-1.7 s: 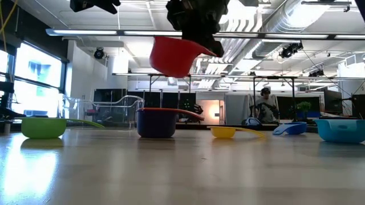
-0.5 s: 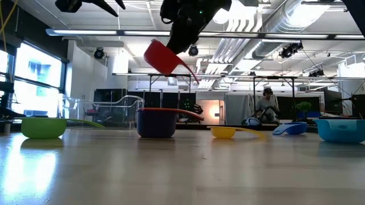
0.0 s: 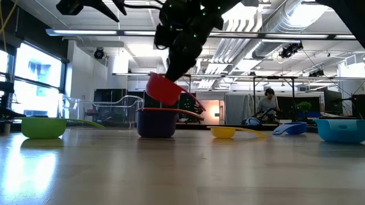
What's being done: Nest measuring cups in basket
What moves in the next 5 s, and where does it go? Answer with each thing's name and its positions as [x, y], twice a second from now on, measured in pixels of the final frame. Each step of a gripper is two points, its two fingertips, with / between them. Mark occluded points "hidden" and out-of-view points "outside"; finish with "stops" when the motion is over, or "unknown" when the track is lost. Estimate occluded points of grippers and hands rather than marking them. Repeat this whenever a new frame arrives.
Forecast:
red measuring cup: [167, 91] [167, 95] [168, 99] [168, 113] [168, 116] stops
robot's right gripper: [164, 88]/[164, 88] [165, 97]/[165, 97] [166, 98]/[166, 98] [171, 99]/[171, 100] [195, 100]/[196, 101] [199, 114]/[201, 115] [199, 117]/[201, 118] [204, 112]/[207, 113] [230, 101]/[232, 101] [251, 76]/[254, 75] [302, 71]/[306, 71]

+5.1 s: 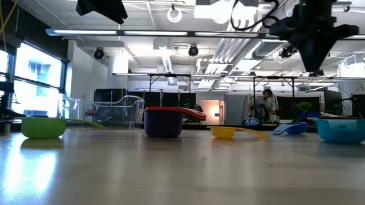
red measuring cup: [167, 117] [167, 117] [167, 117] [167, 117] [167, 117] [167, 117] [167, 117] [167, 117] [167, 117] [167, 117] [177, 117]
purple measuring cup: [165, 123] [165, 123] [165, 123] [165, 123] [165, 123] [165, 123] [165, 123] [165, 123] [165, 123] [165, 123] [175, 124]
orange measuring cup: [167, 120] [167, 120] [167, 120] [167, 120] [167, 120] [167, 120] [167, 120] [167, 120] [167, 120] [167, 120] [177, 120]
teal measuring cup: [342, 130] [342, 130] [342, 130] [342, 130] [341, 130] [338, 130] [291, 99] [245, 53] [241, 46] [244, 49] [244, 49]
robot's left gripper: [124, 23]/[126, 19] [124, 23]/[127, 19] [124, 23]/[127, 19] [124, 23]/[127, 19] [124, 23]/[127, 19] [124, 23]/[128, 19] [133, 16]/[137, 10] [144, 39]/[149, 36] [147, 78]/[154, 76] [145, 102]/[151, 101] [147, 125]/[154, 124]
robot's right gripper: [309, 72]/[313, 72] [332, 94]/[339, 94] [339, 103]/[350, 103] [349, 115]/[360, 113] [351, 127]/[361, 124] [352, 124]/[353, 124] [303, 93]/[303, 93] [255, 53]/[255, 53] [248, 47]/[248, 47] [250, 49]/[250, 49] [250, 49]/[250, 49]

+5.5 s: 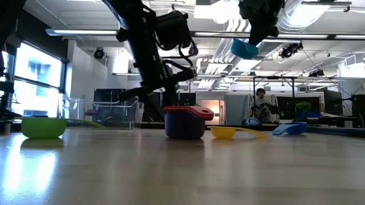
teal measuring cup: [245, 49] [244, 47] [220, 45] [194, 63] [192, 91] [195, 97] [194, 110] stops
robot's left gripper: [166, 121]/[173, 119] [170, 113]/[177, 110] [160, 68]/[166, 65] [151, 39]/[155, 34] [143, 45]/[147, 41] [142, 45]/[146, 42] [142, 45]/[146, 42] [142, 45]/[146, 42] [142, 43]/[145, 40] [140, 44]/[143, 41] [135, 50]/[137, 48]
robot's right gripper: [250, 49]/[250, 49] [248, 48]/[248, 48] [226, 48]/[226, 48] [201, 69]/[201, 69] [199, 92]/[199, 92] [202, 98]/[202, 98] [201, 98]/[202, 99] [221, 103]/[223, 104] [254, 98]/[257, 97] [254, 80]/[257, 80] [256, 81]/[259, 81]

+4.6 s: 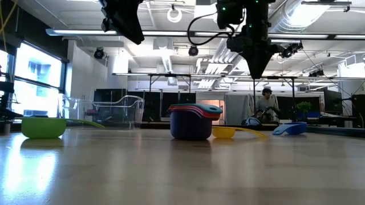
green measuring cup: [48, 127] [48, 127] [48, 127] [48, 127] [48, 127] [48, 127] [48, 127] [48, 127] [48, 127] [48, 127] [57, 121]
robot's left gripper: [141, 44]/[143, 41] [132, 51]/[135, 50] [121, 59]/[124, 58] [98, 66]/[100, 66] [65, 84]/[67, 84] [47, 89]/[48, 90] [52, 90]/[53, 89] [38, 104]/[40, 101] [45, 117]/[47, 115] [50, 124]/[52, 122] [53, 127]/[53, 127]
robot's right gripper: [255, 79]/[258, 79] [257, 82]/[260, 82] [258, 85]/[261, 85] [265, 102]/[268, 102] [260, 102]/[263, 103] [258, 102]/[260, 102] [253, 101]/[256, 102] stops

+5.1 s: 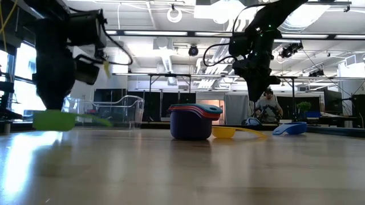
green measuring cup: [59, 120] [73, 85] [88, 60] [119, 54] [150, 56] [168, 54] [183, 58] [191, 73] [192, 87] [191, 93] [190, 97]
robot's left gripper: [57, 123]/[57, 123] [84, 88]/[84, 88] [98, 63]/[98, 63] [125, 56]/[125, 56] [158, 53]/[158, 53] [171, 49]/[171, 49] [189, 55]/[188, 55] [201, 66]/[200, 66] [202, 81]/[201, 81] [201, 87]/[201, 87] [200, 90]/[200, 91]
robot's right gripper: [251, 101]/[254, 102] [251, 101]/[254, 102] [250, 101]/[253, 102] [249, 101]/[252, 102] [235, 93]/[239, 94] [216, 64]/[219, 66] [216, 63]/[220, 65] [218, 63]/[222, 65] stops

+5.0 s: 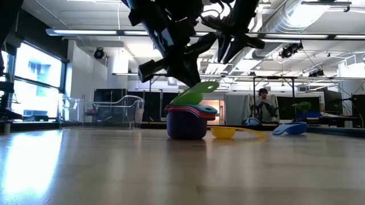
purple measuring cup: [188, 124] [180, 124] stops
green measuring cup: [190, 97] [183, 110] stops
blue measuring cup: [292, 128] [292, 128] [292, 128] [292, 128] [292, 128] [292, 128] [292, 128] [292, 128] [292, 128] [289, 128] [261, 113]
robot's left gripper: [200, 90]/[200, 91] [193, 95]/[190, 96] [190, 92]/[189, 93] [160, 85]/[160, 85] [143, 61]/[142, 61] [132, 39]/[132, 39] [130, 38]/[130, 38] [130, 38]/[130, 38] [129, 40]/[129, 40] [129, 41]/[129, 41] [125, 43]/[124, 43]
robot's right gripper: [219, 63]/[223, 65] [219, 63]/[223, 64] [220, 63]/[224, 65] [253, 71]/[258, 71] [268, 84]/[273, 83] [280, 104]/[286, 103] [280, 116]/[285, 115] [281, 118]/[286, 118] [283, 125]/[288, 125] [285, 125]/[285, 125] [256, 113]/[256, 113]

